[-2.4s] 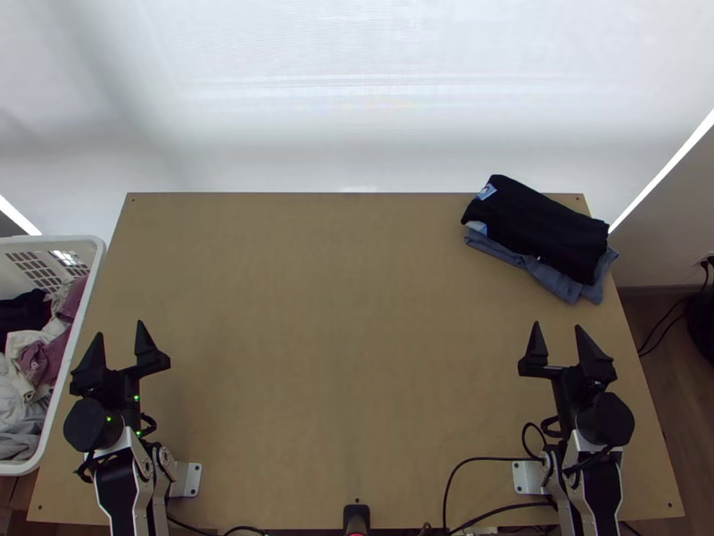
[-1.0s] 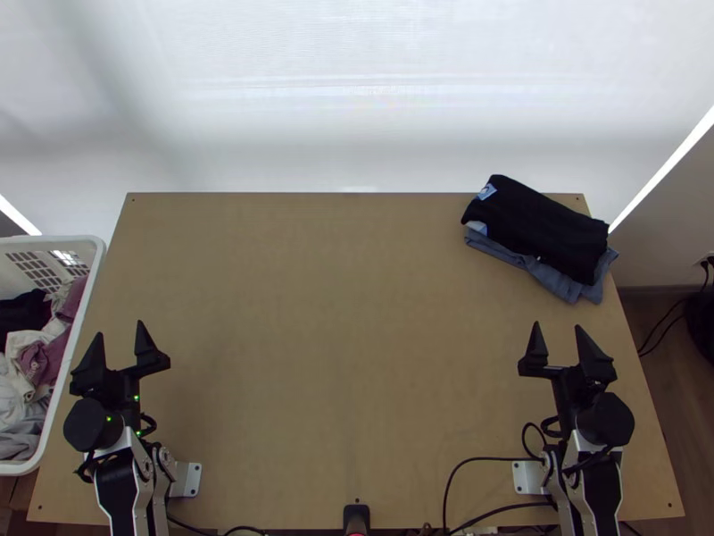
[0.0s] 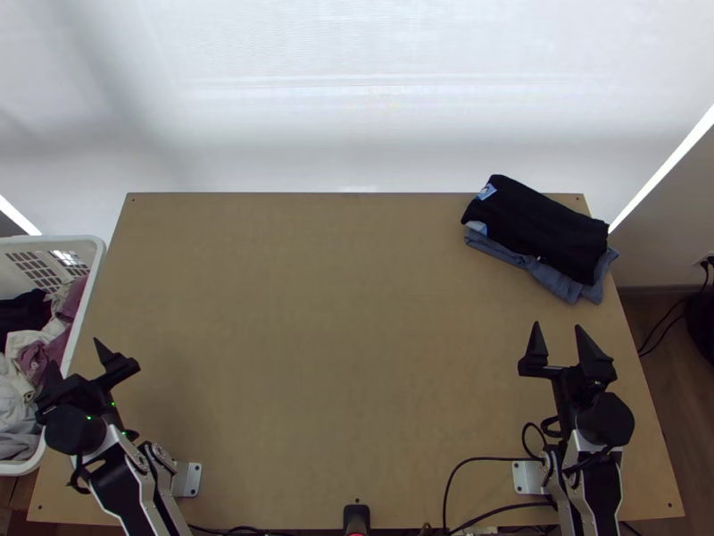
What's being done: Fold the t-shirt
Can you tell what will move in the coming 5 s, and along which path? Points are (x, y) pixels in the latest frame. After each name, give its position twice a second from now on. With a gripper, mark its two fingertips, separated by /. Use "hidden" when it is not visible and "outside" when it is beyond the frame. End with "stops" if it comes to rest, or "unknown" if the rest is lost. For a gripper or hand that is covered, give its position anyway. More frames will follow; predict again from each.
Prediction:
mauve t-shirt: (50, 341) (50, 341) (50, 341) (50, 341) (50, 341) (50, 341) (34, 321) (36, 297) (65, 266) (111, 257) (184, 280)
robot's left gripper: (76, 346)/(76, 346) outside outside outside (24, 365)/(24, 365) (33, 358)/(33, 358) outside outside outside (143, 221)/(143, 221) (297, 286)/(297, 286)

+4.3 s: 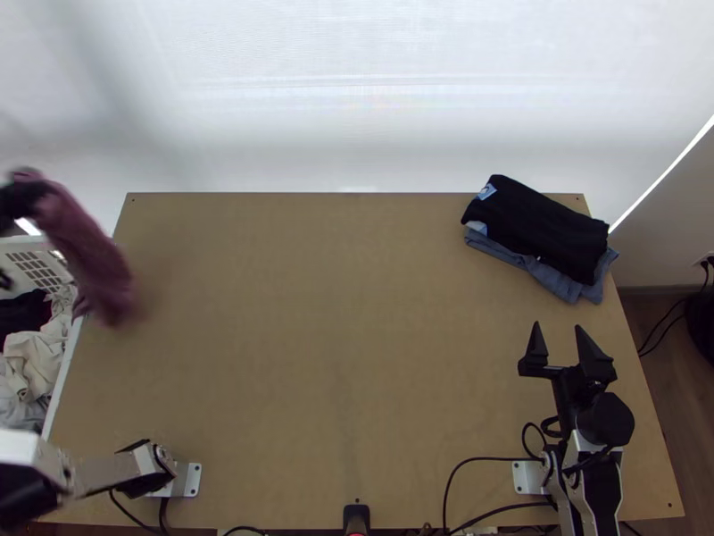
mauve t-shirt: (83, 248) (155, 271) (227, 293) (299, 316) stops
robot's left gripper: (39, 184)/(39, 184) (249, 268)/(249, 268) (351, 306)/(351, 306) (419, 293)/(419, 293) (324, 207)/(324, 207) (213, 209)/(213, 209) (175, 238)/(175, 238) (165, 257)/(165, 257) (163, 256)/(163, 256) (155, 264)/(155, 264) (150, 267)/(150, 267)
robot's right gripper: (557, 322)/(557, 322) (557, 322)/(557, 322) (557, 322)/(557, 322) (558, 322)/(558, 322) (557, 322)/(557, 322) (557, 322)/(557, 322) (558, 322)/(558, 322) (538, 323)/(538, 323) (454, 292)/(454, 292) (347, 313)/(347, 313) (326, 312)/(326, 312)

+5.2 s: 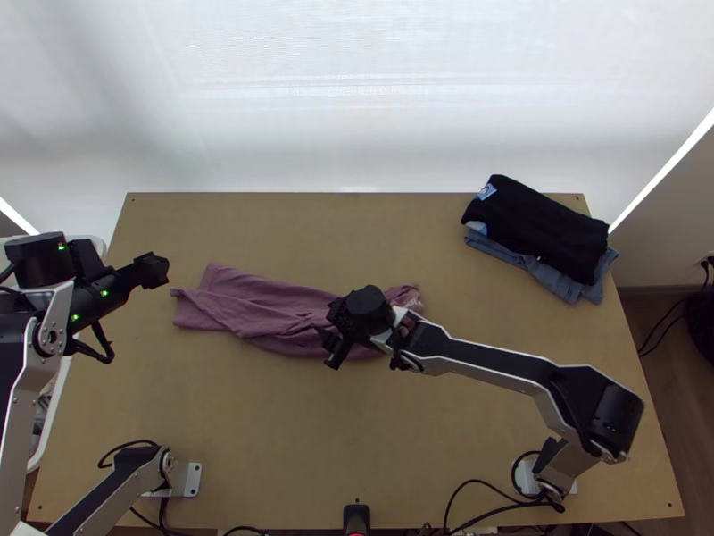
mauve t-shirt: (299, 316) (299, 316) (299, 317) (300, 314) (302, 311) (304, 310) (304, 304) (297, 277) (299, 233) (254, 218) (279, 145)
robot's left gripper: (150, 266)/(150, 266) (148, 264)/(148, 264) (147, 263)/(147, 263) (149, 266)/(149, 266) (162, 281)/(162, 281) (167, 289)/(167, 289) (187, 295)/(187, 295) (143, 226)/(143, 226) (78, 202)/(78, 202) outside (5, 60)/(5, 60)
robot's right gripper: (318, 313)/(318, 313) (312, 315)/(312, 315) (307, 313)/(307, 313) (329, 285)/(329, 285) (369, 270)/(369, 270) (371, 266)/(371, 266) (377, 264)/(377, 264) (408, 242)/(408, 242) (476, 172)/(476, 172) (498, 119)/(498, 119) (538, 14)/(538, 14)

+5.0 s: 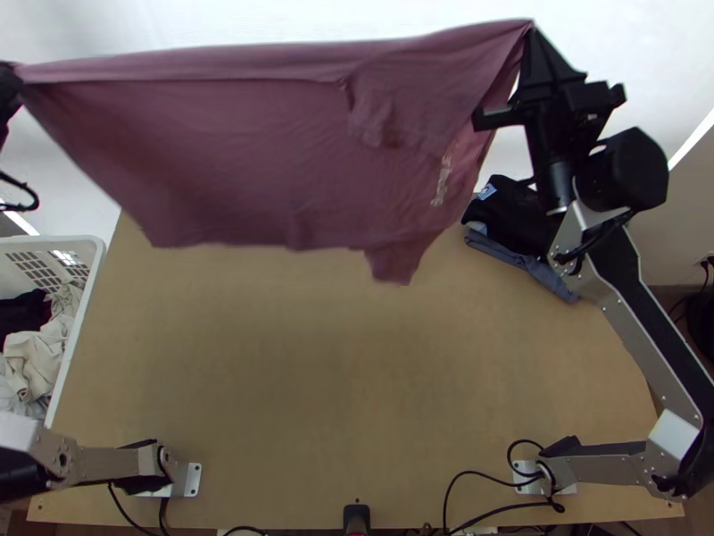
mauve t-shirt: (279, 145) (309, 137) (369, 262) (343, 343) (331, 367) (324, 346) (321, 327) (322, 318) (322, 319) (322, 328) (322, 337)
robot's left gripper: (5, 60)/(5, 60) outside outside (95, 264)/(95, 264) (140, 277)/(140, 277) (158, 256)/(158, 256) (177, 232)/(177, 232) (187, 229)/(187, 229) (187, 238)/(187, 238) (183, 268)/(183, 268) (183, 285)/(183, 285)
robot's right gripper: (538, 14)/(538, 14) (648, 21)/(648, 21) outside (594, 275)/(594, 275) (509, 277)/(509, 277) (480, 243)/(480, 243) (467, 212)/(467, 212) (454, 210)/(454, 210) (456, 218)/(456, 218) (465, 246)/(465, 246) (462, 272)/(462, 272)

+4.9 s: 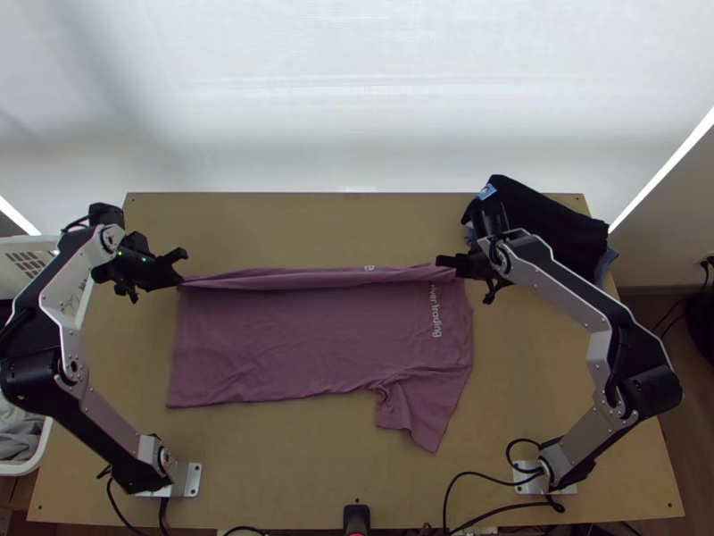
robot's left gripper: (181, 281)/(181, 281) (184, 294)/(184, 294) (157, 303)/(157, 303) (154, 318)/(154, 318) (154, 328)/(154, 328) (145, 365)/(145, 365) (160, 404)/(160, 404) (167, 399)/(167, 399) (172, 401)/(172, 401) (167, 389)/(167, 389) (167, 342)/(167, 342)
robot's right gripper: (462, 267)/(462, 267) (468, 280)/(468, 280) (484, 338)/(484, 338) (472, 375)/(472, 375) (461, 382)/(461, 382) (447, 382)/(447, 382) (447, 382)/(447, 382) (447, 382)/(447, 382) (453, 380)/(453, 380) (465, 373)/(465, 373) (459, 346)/(459, 346)

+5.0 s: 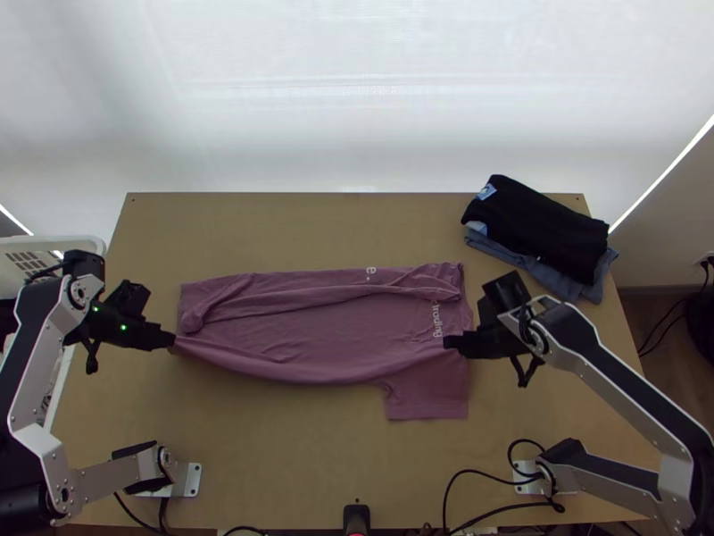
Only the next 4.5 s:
mauve t-shirt: (328, 329) (326, 317) (324, 304) (324, 298) (324, 296) (325, 295) (325, 295) (328, 295) (313, 295) (285, 295)
robot's left gripper: (167, 342)/(167, 342) (171, 318)/(171, 318) (181, 285)/(181, 285) (187, 274)/(187, 274) (177, 258)/(177, 258) (174, 281)/(174, 281) (183, 299)/(183, 299) (212, 296)/(212, 296) (195, 297)/(195, 297) (149, 286)/(149, 286)
robot's right gripper: (459, 346)/(459, 346) (455, 294)/(455, 294) (448, 264)/(448, 264) (445, 251)/(445, 251) (451, 232)/(451, 232) (450, 188)/(450, 188) (453, 187)/(453, 187) stops

